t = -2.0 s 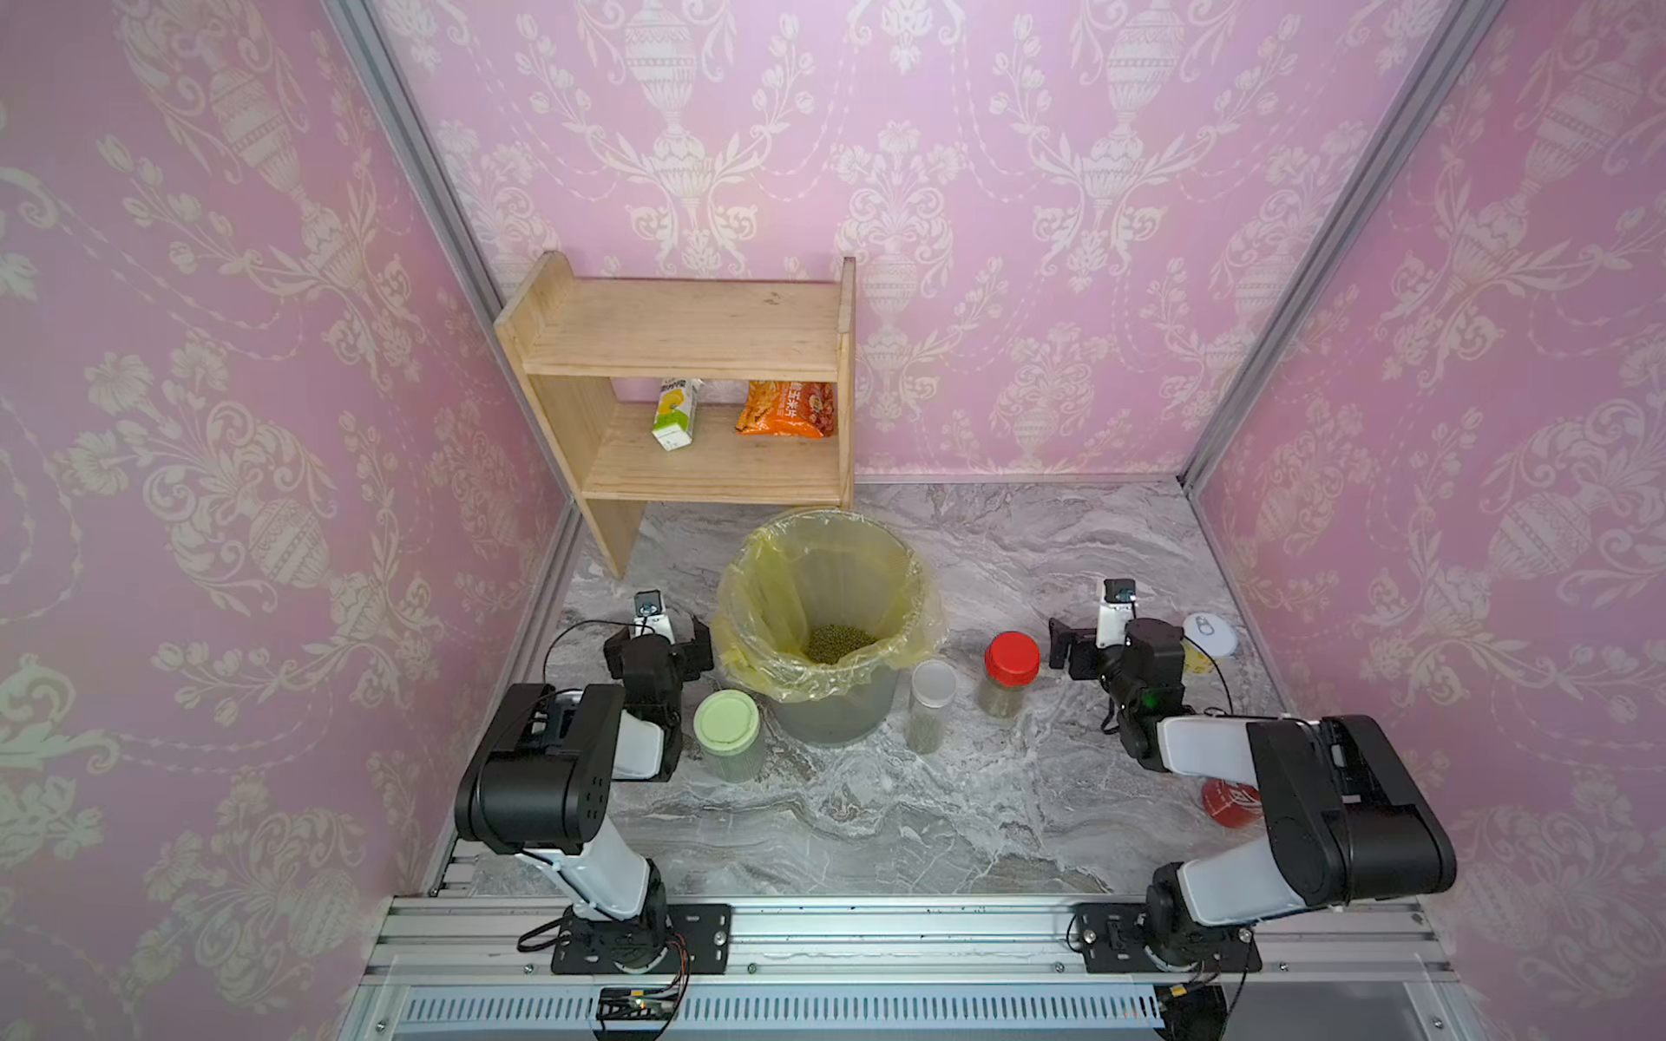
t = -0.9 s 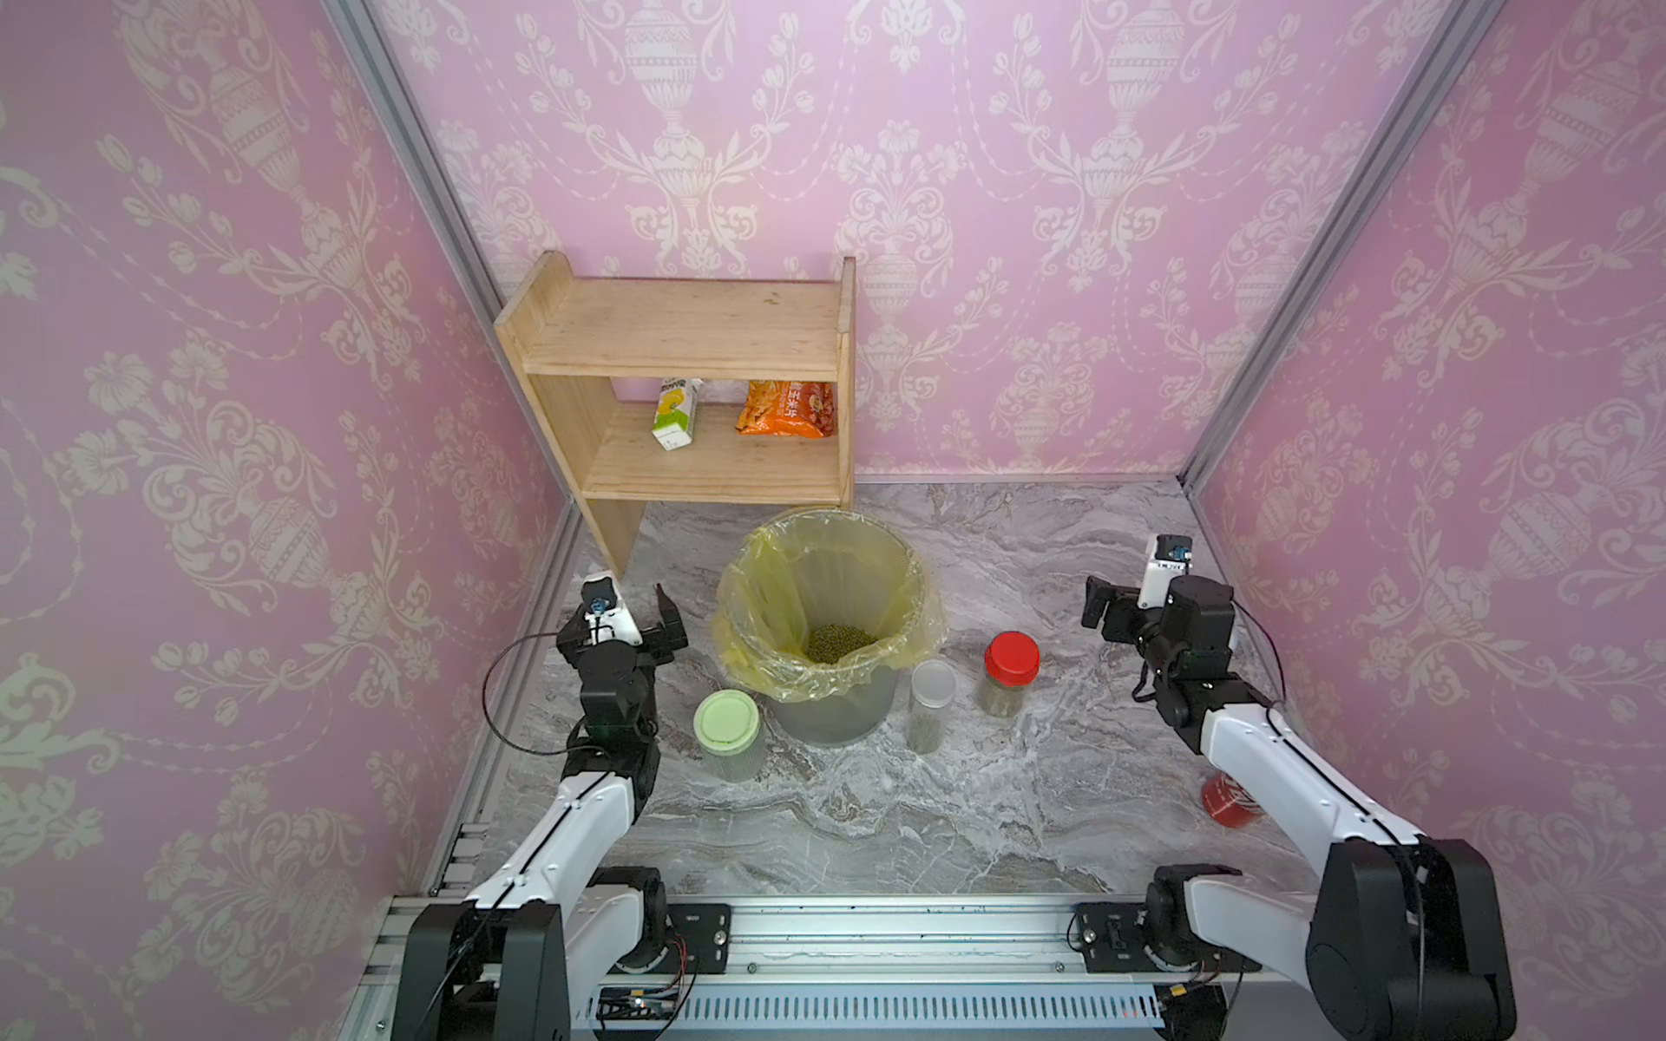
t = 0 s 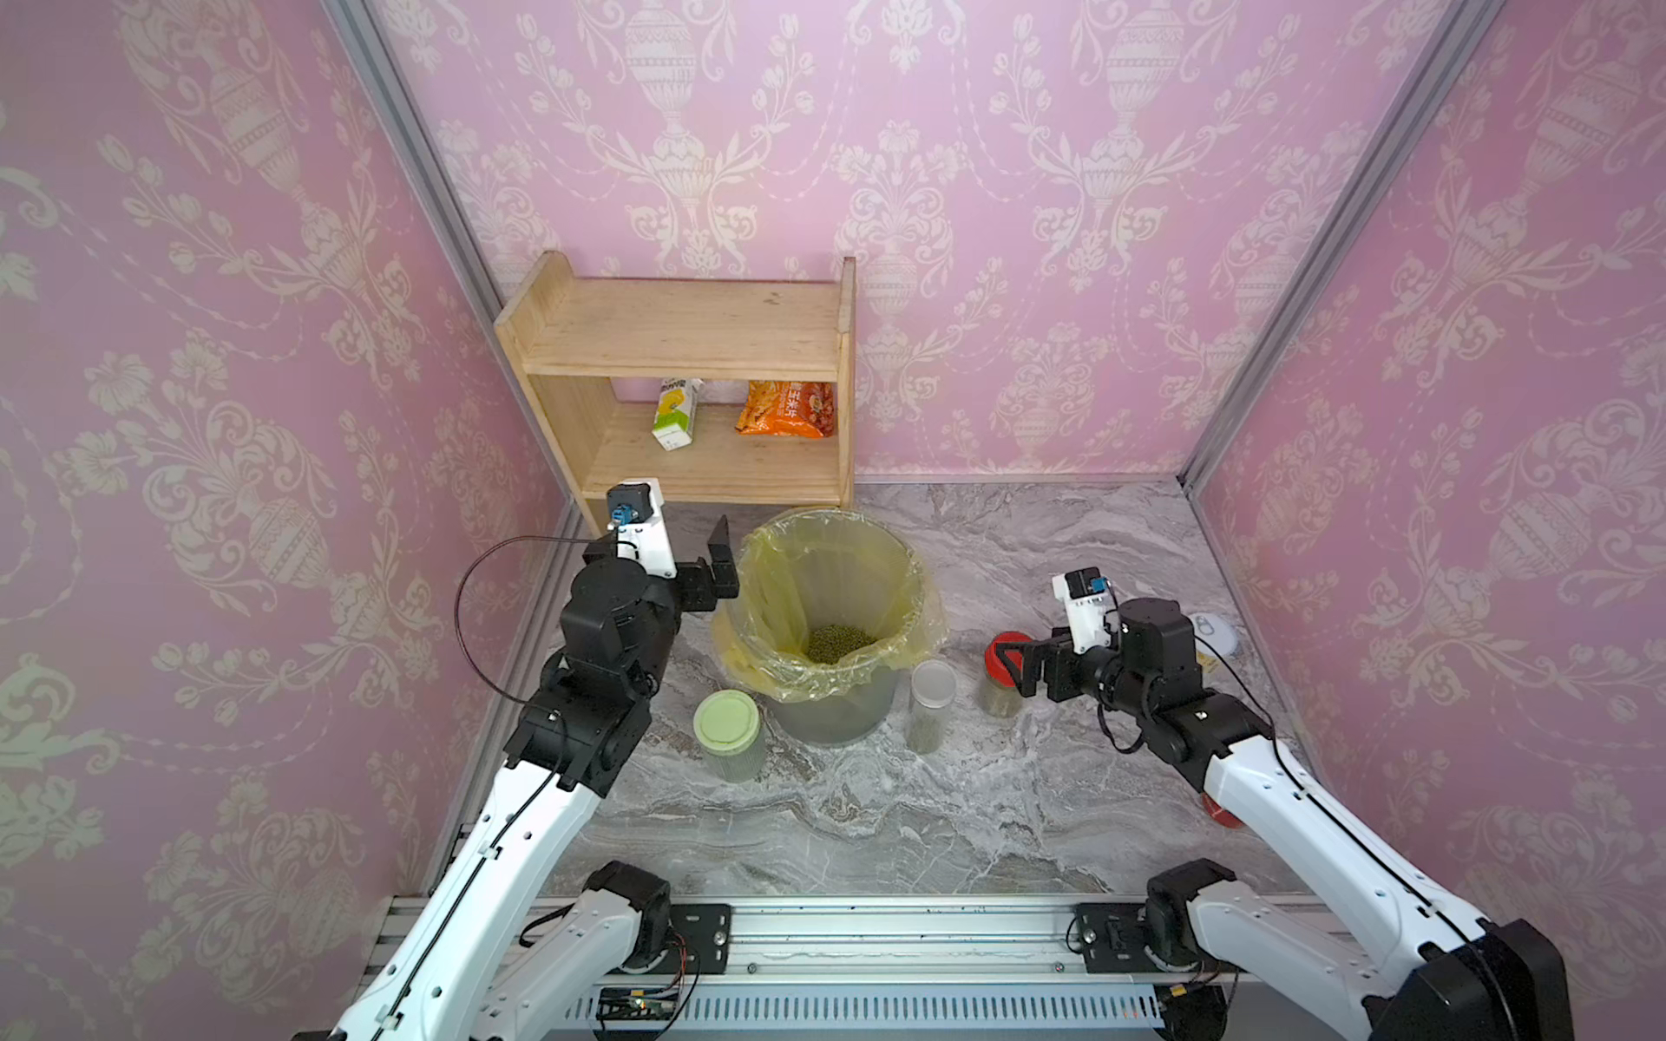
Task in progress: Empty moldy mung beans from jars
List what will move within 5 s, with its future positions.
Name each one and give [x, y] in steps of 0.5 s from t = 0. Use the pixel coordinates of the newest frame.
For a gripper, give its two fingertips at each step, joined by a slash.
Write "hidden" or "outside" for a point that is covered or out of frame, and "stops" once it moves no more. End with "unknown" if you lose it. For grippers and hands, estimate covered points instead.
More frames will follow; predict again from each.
clear plastic jar: [1005, 682] [1005, 682] [1005, 681] [1005, 677] [1015, 658] [1031, 591] [1015, 531] [974, 499] [930, 499] [895, 513] [883, 517]
red jar lid: [1013, 656] [1013, 656] [1013, 655] [1015, 651] [1031, 630] [1052, 564] [1043, 500] [1009, 463] [967, 460] [936, 472] [927, 474]
robot's left gripper: [642, 523]/[727, 522] [693, 525]/[771, 534] [696, 518]/[773, 526] [707, 513]/[782, 522] [719, 506]/[781, 506] [748, 501]/[805, 508] [768, 492]/[820, 510] [819, 499]/[860, 538] [868, 519]/[902, 576] [871, 504]/[912, 565] [873, 488]/[915, 552]
robot's right gripper: [996, 647]/[1050, 633] [993, 659]/[1050, 650] [974, 665]/[1027, 660] [980, 658]/[1024, 656] [994, 638]/[1039, 639] [1019, 567]/[1069, 569] [997, 504]/[1042, 506] [963, 467]/[998, 475] [921, 469]/[951, 479] [895, 478]/[920, 489] [885, 483]/[904, 497]

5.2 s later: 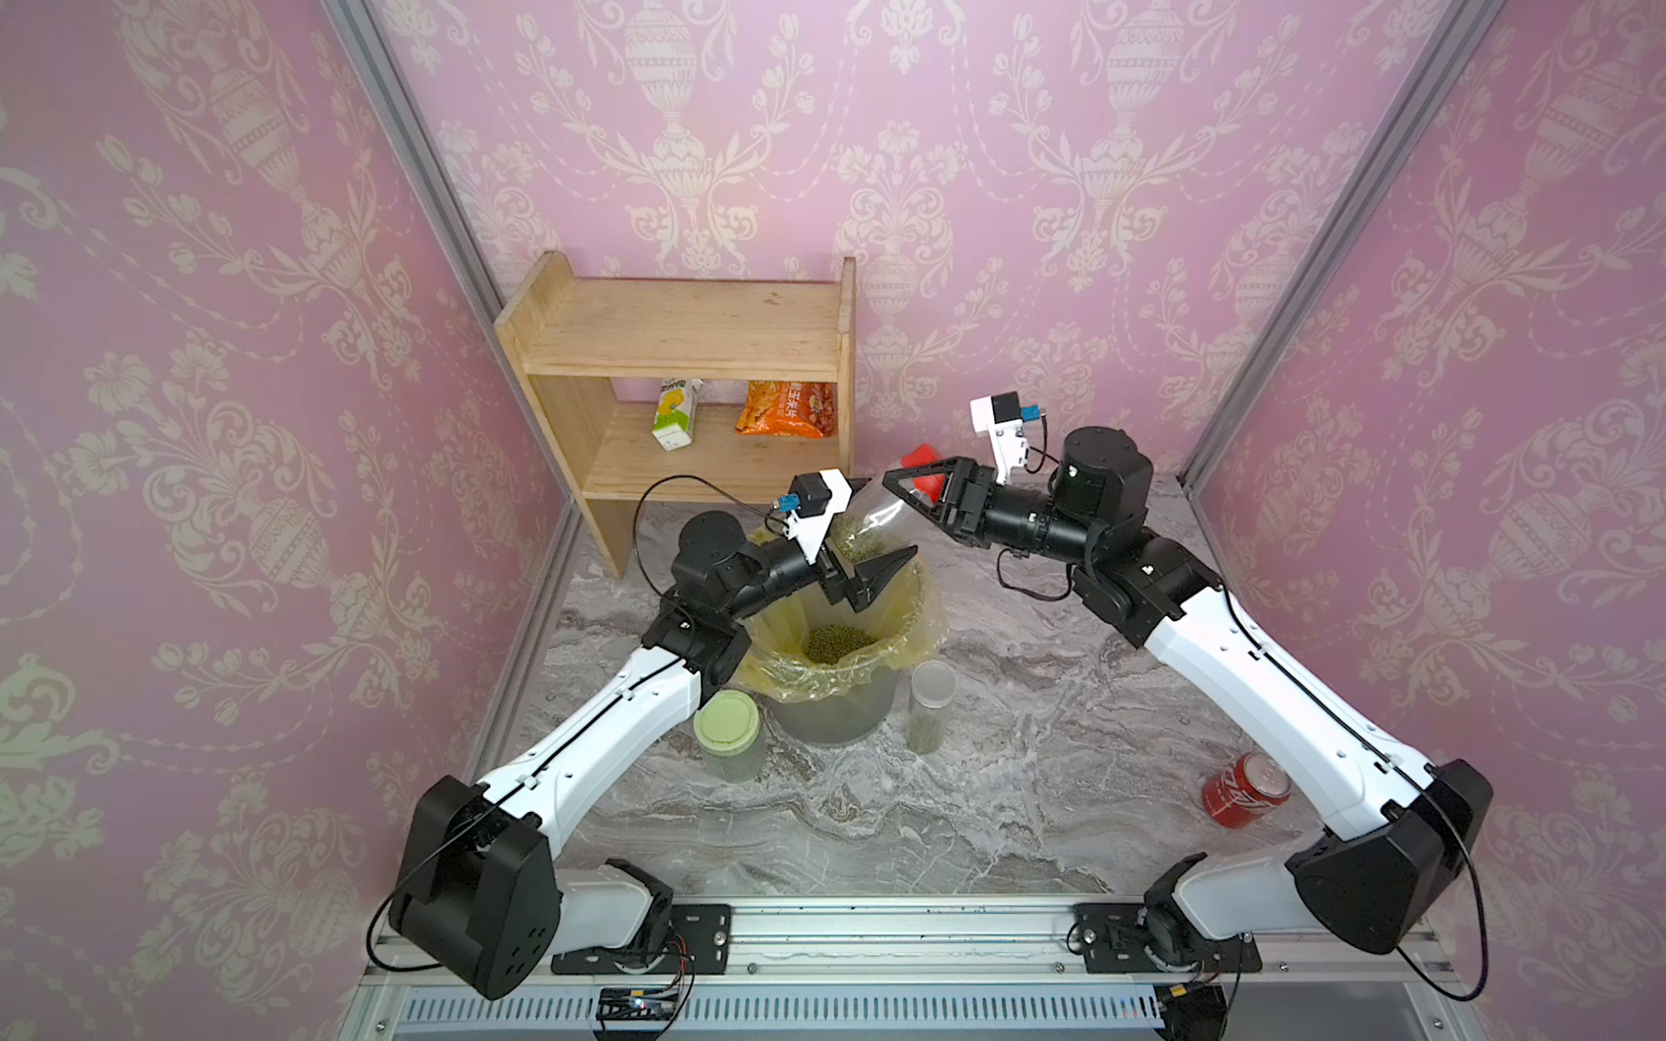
clear plastic jar: [880, 518] [875, 515] [864, 523] [862, 529] [861, 534] [858, 540] [854, 547] [854, 548] [854, 547] [848, 539] [844, 536]
red jar lid: [924, 474] [919, 471] [908, 479] [907, 484] [905, 490] [903, 496] [901, 505] [898, 514] [898, 513] [898, 502] [900, 497]
robot's left gripper: [872, 483]/[915, 548] [872, 488]/[911, 545] [857, 491]/[905, 554] [863, 501]/[899, 550] [861, 507]/[896, 555] [856, 506]/[892, 552] [852, 519]/[886, 564] [850, 525]/[883, 571] [850, 525]/[885, 567] [851, 520]/[885, 555] [848, 526]/[874, 557]

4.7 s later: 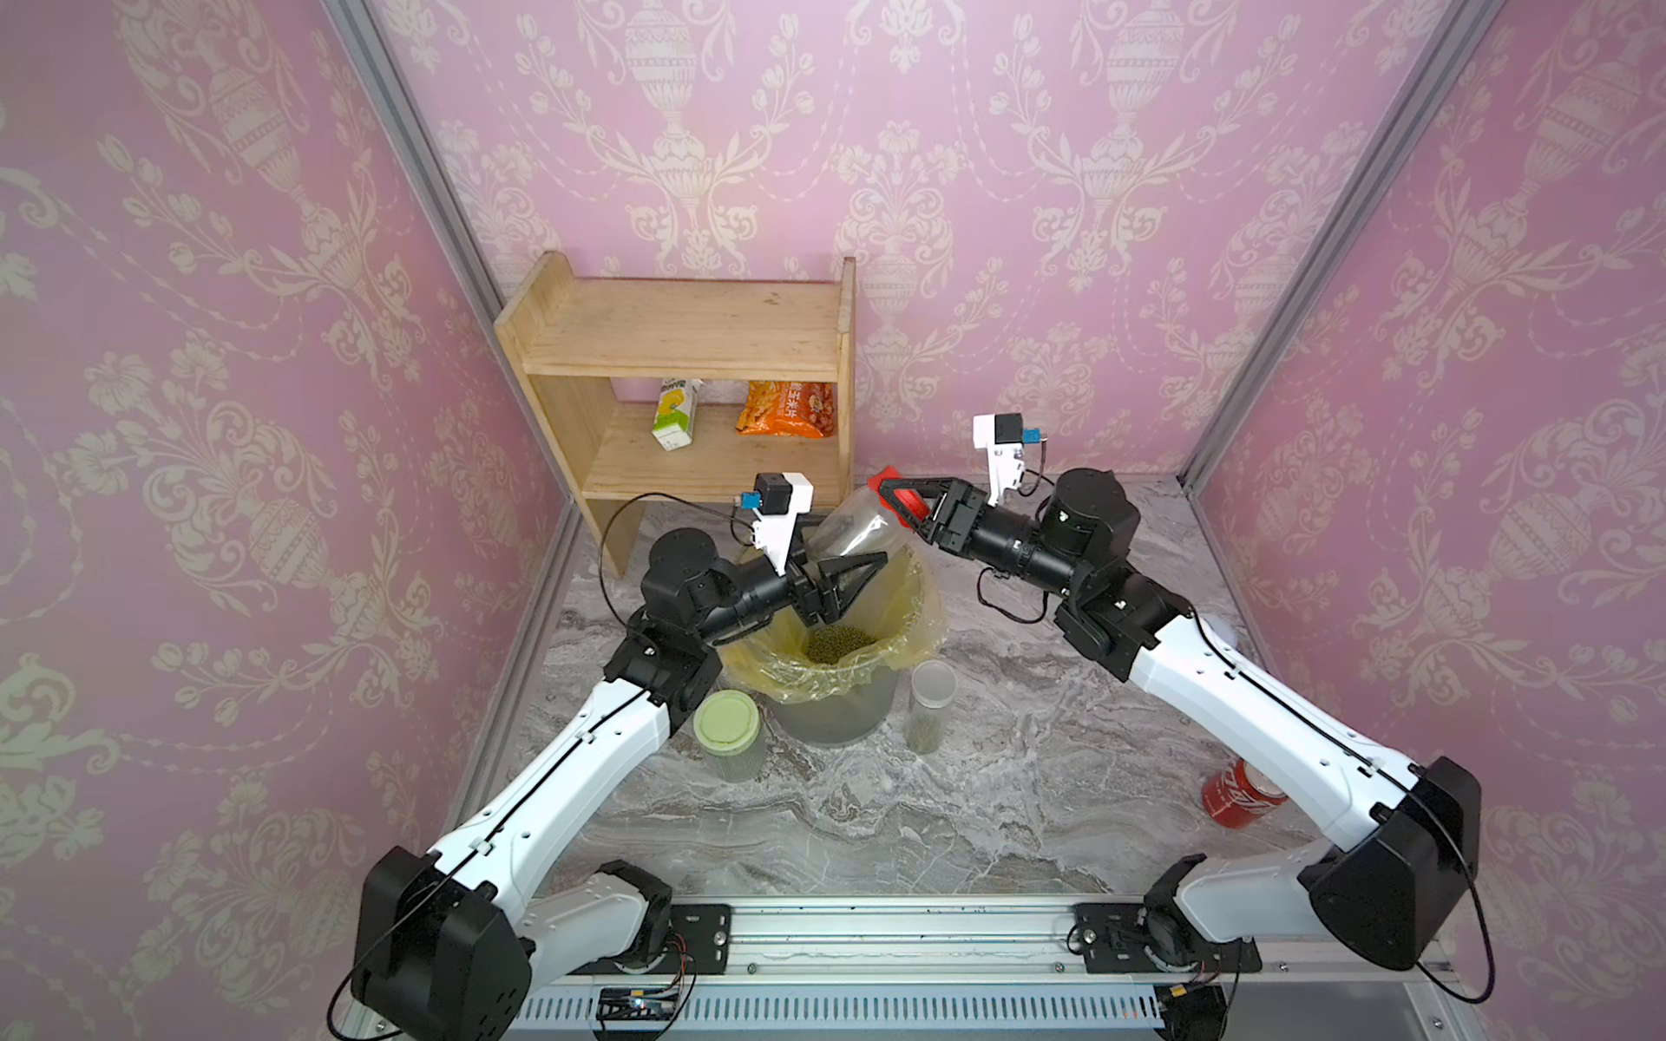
clear plastic jar: [846, 536] [839, 532] [828, 518] [825, 523] [823, 523] [820, 523] [805, 529] [789, 539] [778, 560] [788, 567] [798, 559]
red jar lid: [898, 497] [908, 500] [929, 507] [1013, 573] [1057, 638] [1050, 659] stops
robot's left gripper: [851, 521]/[882, 554] [842, 518]/[866, 545] [824, 516]/[853, 542] [821, 518]/[851, 545] [818, 519]/[848, 546] [815, 519]/[846, 545] [804, 530]/[839, 549] [777, 562]/[818, 582] [756, 575]/[803, 590] [770, 573]/[820, 590] [761, 562]/[812, 583]
robot's right gripper: [880, 487]/[896, 495] [887, 486]/[904, 483] [911, 506]/[934, 498] [992, 565]/[1029, 571] [1032, 625]/[1073, 642] [1024, 647]/[1079, 671] [1021, 627]/[1083, 647] stops

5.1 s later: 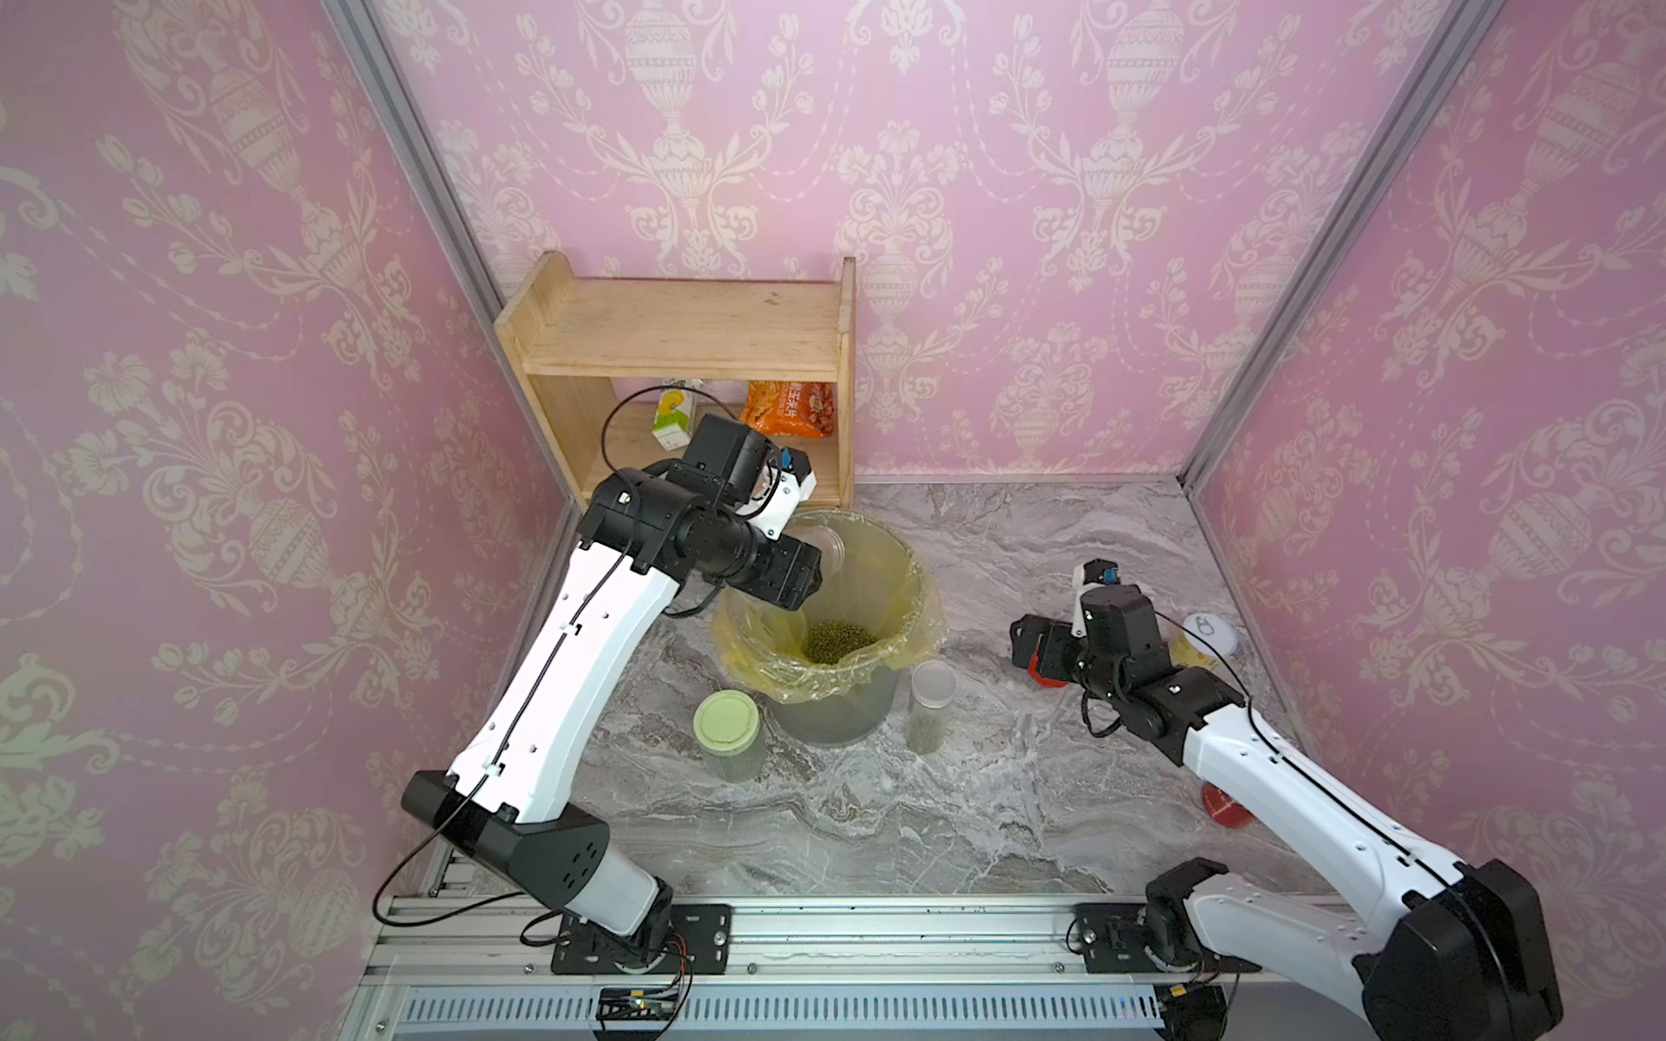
clear plastic jar: [799, 557] [798, 563] [801, 564] [807, 560] [812, 558] [795, 577] [822, 556] [853, 532] [883, 509] [909, 513] [927, 518]
robot's left gripper: [765, 564]/[816, 584] [765, 568]/[816, 588] [755, 570]/[807, 591] [759, 573]/[811, 592] [768, 574]/[819, 592] [763, 585]/[815, 603] [776, 544]/[828, 563] [819, 544]/[867, 563] [858, 514]/[904, 532] [889, 523]/[932, 542] [907, 524]/[949, 545]
robot's right gripper: [1011, 627]/[1075, 639] [1010, 623]/[1072, 634] [1010, 624]/[1072, 636] [1012, 626]/[1074, 638] [1014, 629]/[1077, 640] [1012, 625]/[1074, 636] [1011, 613]/[1070, 628] [974, 573]/[1007, 596] [934, 533]/[950, 558] [932, 498]/[944, 524] [927, 495]/[939, 523]

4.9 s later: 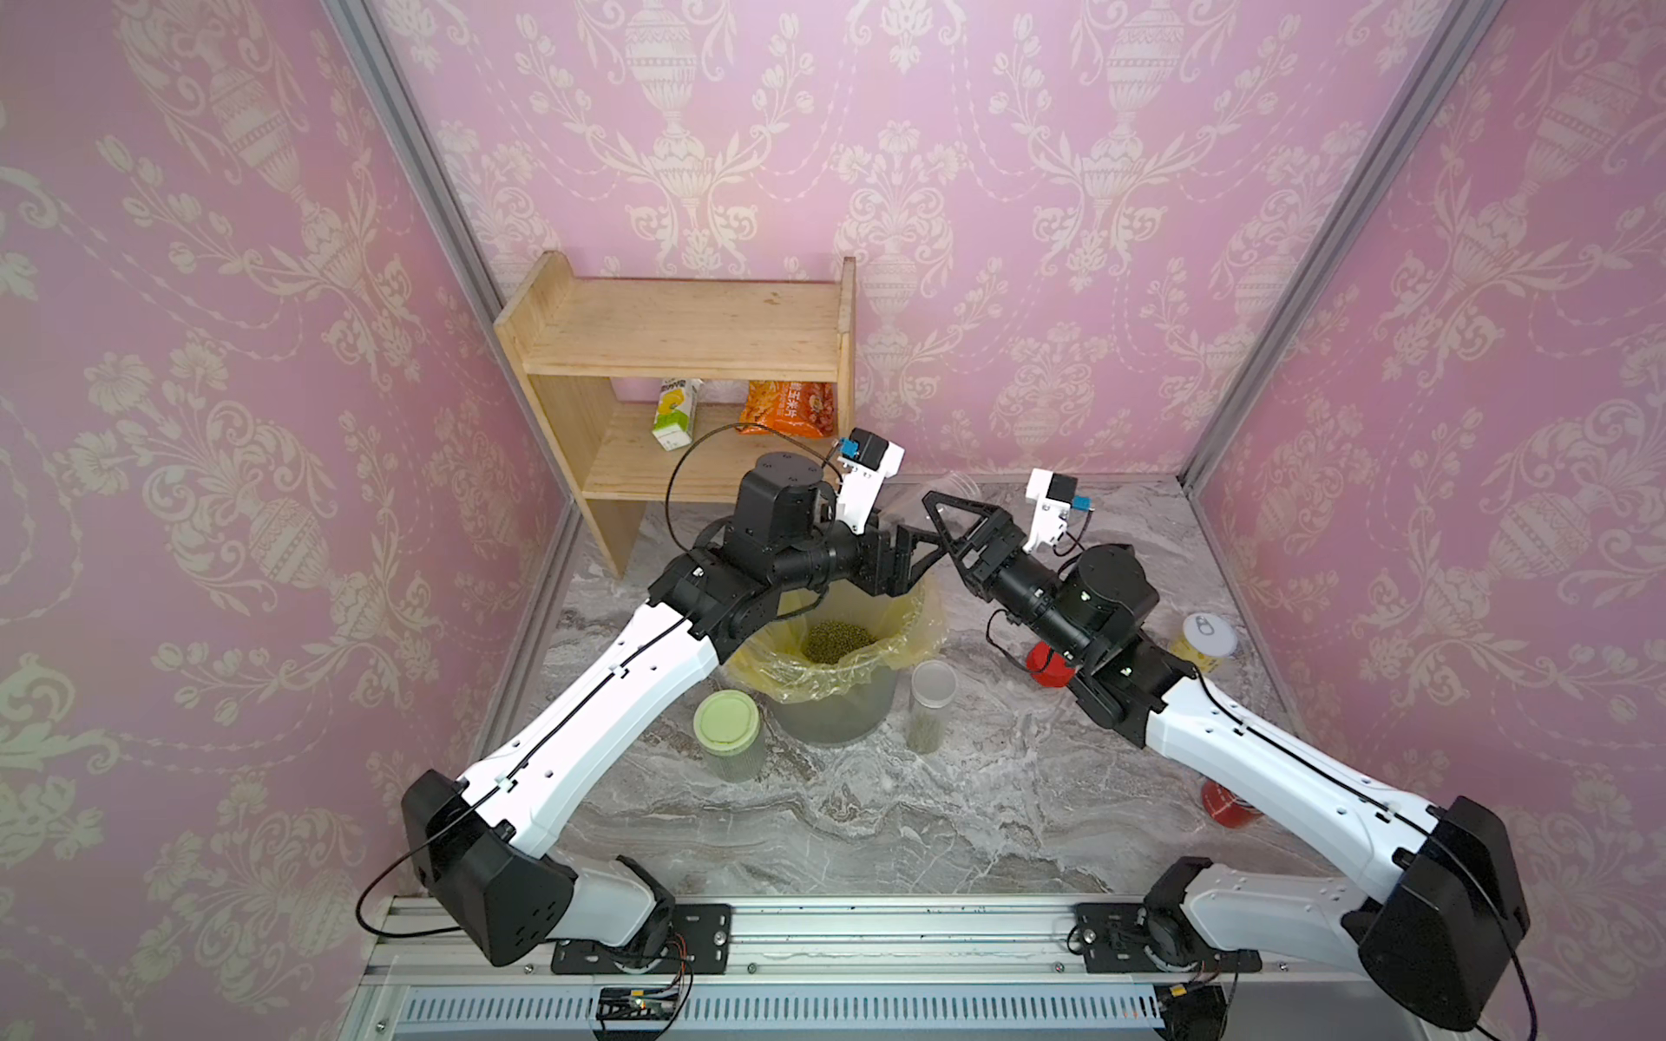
clear plastic jar: [927, 518] [929, 518] [931, 520] [934, 520] [945, 523] [994, 528] [1035, 539] [1031, 583] [1014, 622] [1009, 636] [1007, 641]
robot's left gripper: [905, 524]/[946, 545] [912, 525]/[954, 547] [910, 524]/[953, 546] [903, 521]/[952, 546] [904, 520]/[954, 547] [898, 515]/[950, 543] [896, 512]/[948, 542] [892, 527]/[944, 560] [882, 535]/[935, 572] stops
robot's right gripper: [926, 496]/[938, 524] [928, 491]/[935, 515] [929, 489]/[935, 515] [931, 487]/[935, 513] [942, 493]/[953, 515] [978, 498]/[1008, 512] [1008, 511]/[1057, 518] [1008, 555]/[1060, 558] [999, 596]/[1048, 596] stops

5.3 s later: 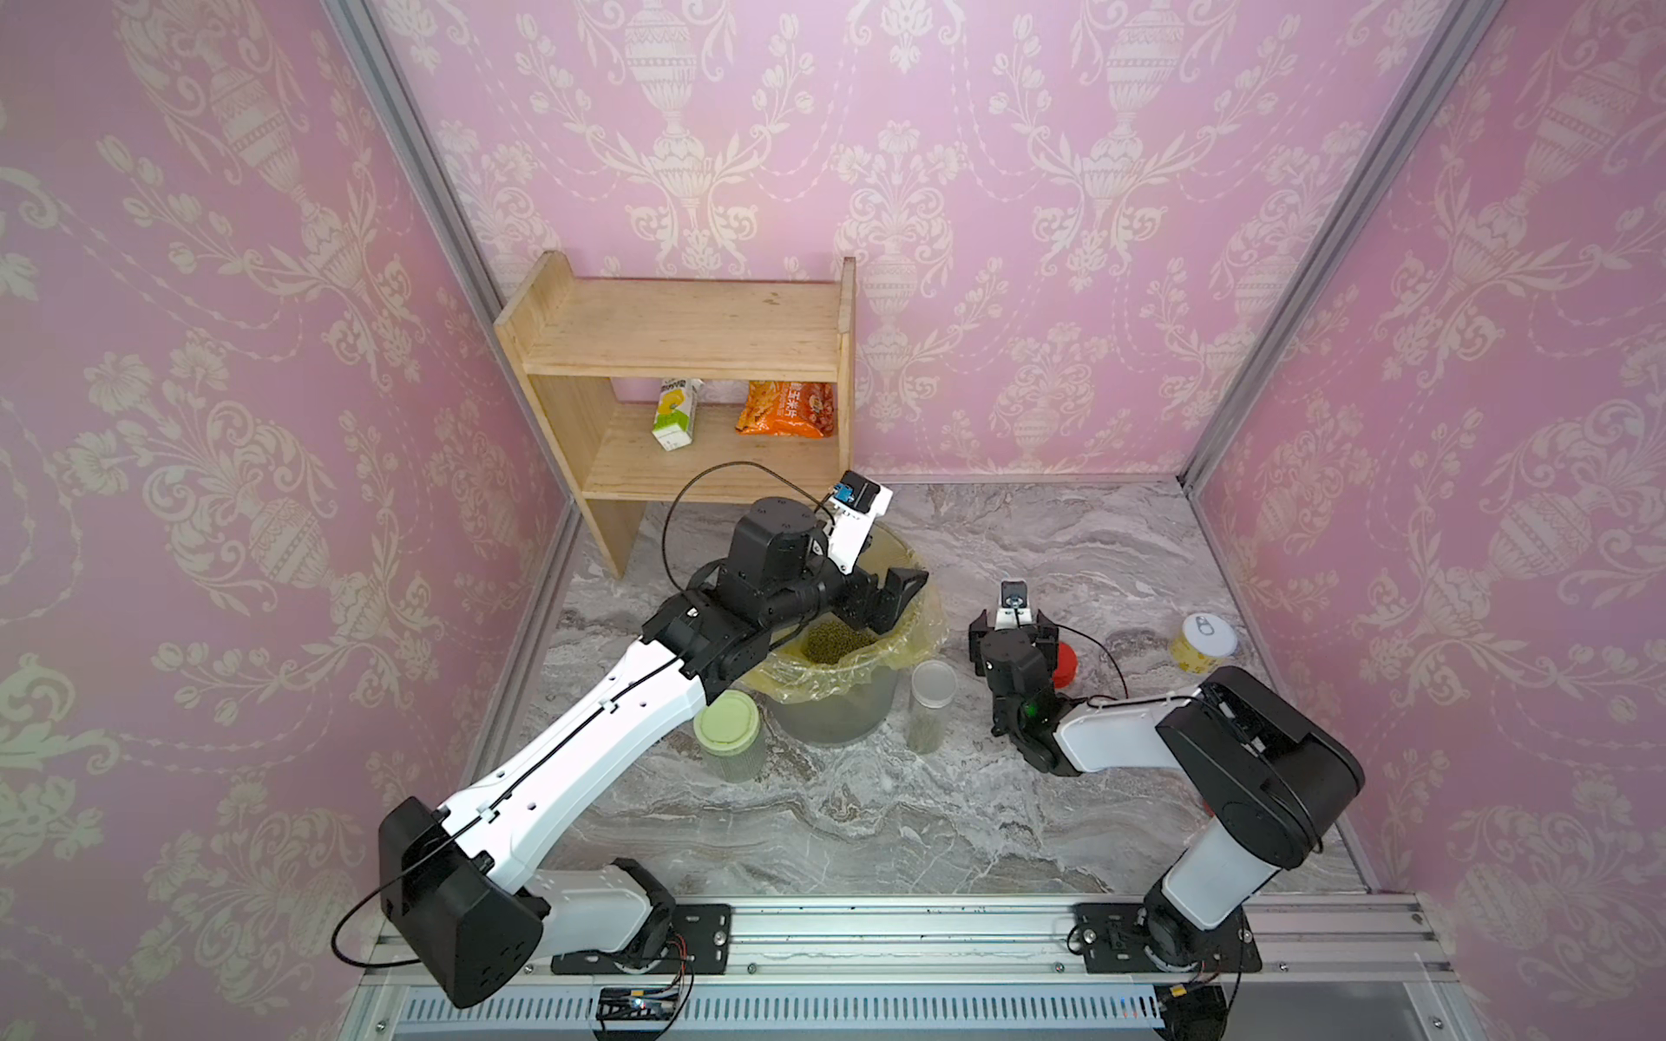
robot's left gripper: [871, 542]/[924, 577] [868, 545]/[922, 580] [868, 545]/[922, 580] [866, 549]/[922, 585] [857, 543]/[917, 582] [838, 551]/[900, 588] [827, 557]/[889, 593] stops
robot's right gripper: [986, 613]/[1035, 613] [978, 611]/[1037, 615] [975, 613]/[1041, 617] [984, 604]/[1052, 609] [993, 599]/[1064, 600] [987, 605]/[1056, 586] [949, 669]/[1003, 636] [919, 694]/[971, 660] [912, 695]/[967, 663] [910, 692]/[965, 662] [915, 690]/[949, 672]

